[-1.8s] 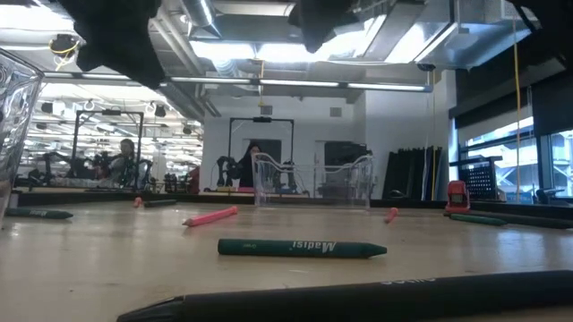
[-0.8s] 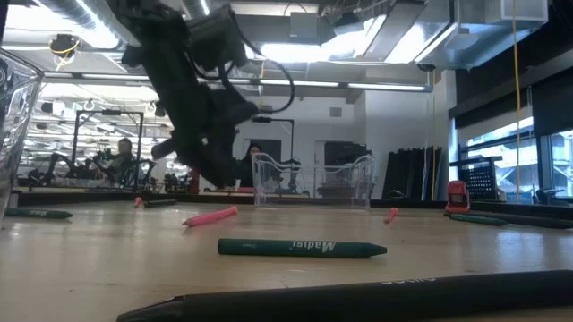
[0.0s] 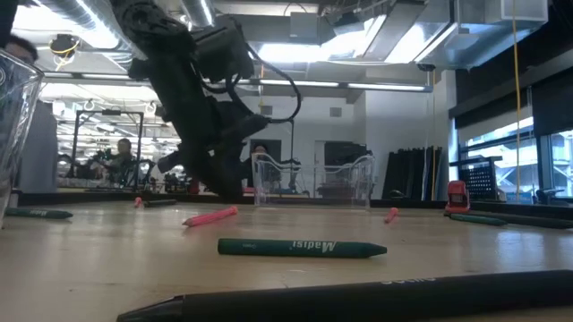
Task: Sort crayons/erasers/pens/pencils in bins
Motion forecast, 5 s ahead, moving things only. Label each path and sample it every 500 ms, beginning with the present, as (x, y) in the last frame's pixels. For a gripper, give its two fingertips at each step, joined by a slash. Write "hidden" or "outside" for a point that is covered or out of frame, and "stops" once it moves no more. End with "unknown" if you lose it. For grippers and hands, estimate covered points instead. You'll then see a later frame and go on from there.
pink pencil: (210, 216) (200, 214) (182, 210) (160, 212) (159, 212) (155, 194) (150, 175) (152, 135) hidden hidden hidden
robot's left gripper: (231, 199)/(239, 197) (233, 205)/(241, 204) (227, 209)/(235, 208) (224, 215)/(231, 216) (225, 219)/(226, 220) (225, 210)/(225, 210) (230, 173)/(230, 173) (210, 89)/(210, 88) outside outside outside

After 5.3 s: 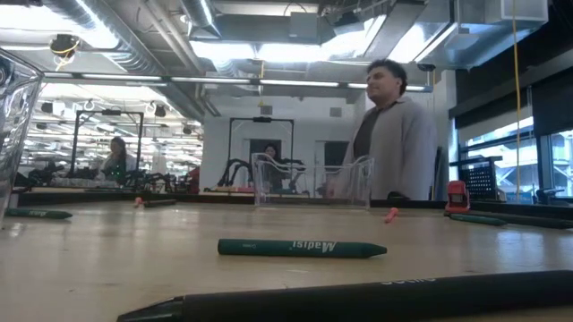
robot's left gripper: outside outside outside outside outside outside (3, 16)/outside (47, 67)/(38, 56) (43, 109)/(32, 105) stops
robot's right gripper: outside outside outside outside outside outside outside outside outside (317, 21)/(316, 22) (326, 65)/(318, 81)

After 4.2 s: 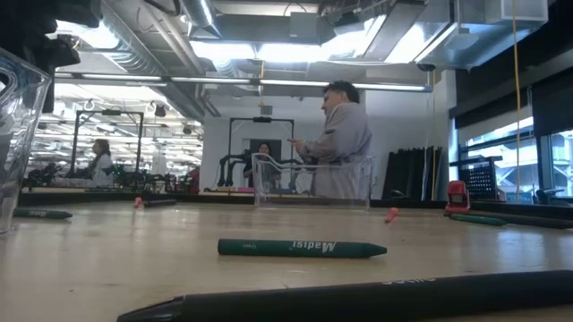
green crayon: (301, 248) (301, 248) (301, 248) (301, 248) (301, 248) (302, 248) (302, 247) (300, 244) (298, 241) (300, 238) (303, 234)
robot's left gripper: (44, 110)/(32, 106) (44, 110)/(31, 107) (45, 110)/(31, 107) (64, 64)/(44, 54) (87, 4)/outside stops
robot's right gripper: outside (322, 35)/(320, 40) (313, 78)/(303, 97) (345, 146)/(330, 153) (324, 224)/(308, 219) (321, 236)/(307, 229) (341, 255)/(326, 244) (346, 258)/(336, 245) (350, 260)/(348, 258) (348, 258)/(347, 257) (334, 204)/(334, 204)

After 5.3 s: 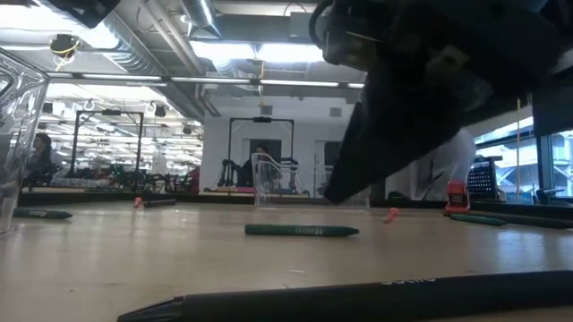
robot's right gripper: (326, 199)/(326, 199) (309, 201)/(309, 202) (313, 213)/(313, 210) (332, 236)/(331, 230) (333, 242)/(334, 240) (346, 231)/(345, 231) (322, 190)/(322, 192) (308, 243)/(307, 236) (313, 252)/(312, 248) (312, 250)/(312, 249) (310, 242)/(311, 242)

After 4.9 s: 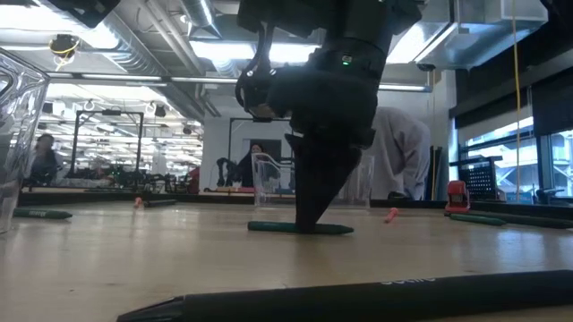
green crayon: (300, 227) (309, 201) (373, 117) (419, 58) hidden hidden hidden hidden hidden hidden hidden
robot's left gripper: (87, 3)/outside (87, 3)/outside outside outside outside outside outside outside outside outside (110, 66)/(99, 58)
robot's right gripper: (311, 249)/(312, 248) (306, 206)/(307, 206) (352, 121)/(353, 122) (490, 32)/(490, 35) outside outside outside outside outside outside outside

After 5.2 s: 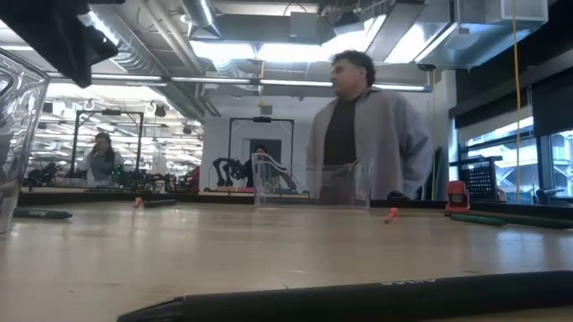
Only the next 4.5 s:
green crayon: (35, 214) (35, 214) (35, 214) (35, 214) (35, 214) (43, 213) (59, 212) (66, 211) (71, 203) (117, 155)
robot's left gripper: (84, 85)/(71, 77) (69, 120)/(57, 116) (42, 175)/(29, 174) (31, 206)/(16, 207) (27, 217)/(12, 220) (31, 217)/(16, 220) (61, 210)/(50, 214) (52, 218)/(51, 219) (58, 212)/(58, 213) (108, 167)/(108, 167)

